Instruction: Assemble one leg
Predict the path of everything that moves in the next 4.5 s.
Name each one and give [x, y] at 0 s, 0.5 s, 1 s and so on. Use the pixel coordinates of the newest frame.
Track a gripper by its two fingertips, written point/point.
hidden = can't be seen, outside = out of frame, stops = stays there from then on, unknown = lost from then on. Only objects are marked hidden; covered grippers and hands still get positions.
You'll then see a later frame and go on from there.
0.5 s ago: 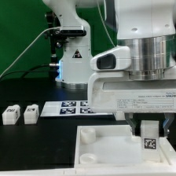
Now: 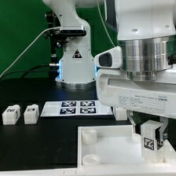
robot gripper: [139, 133]/[159, 139] [142, 130]/[161, 142] [146, 128]/[163, 145] [141, 129]/[173, 143] [126, 135]/[172, 138] [132, 135]/[159, 138] [140, 132]/[156, 140] [144, 130]/[158, 142] [144, 129]/[161, 145] [143, 128]/[164, 147]

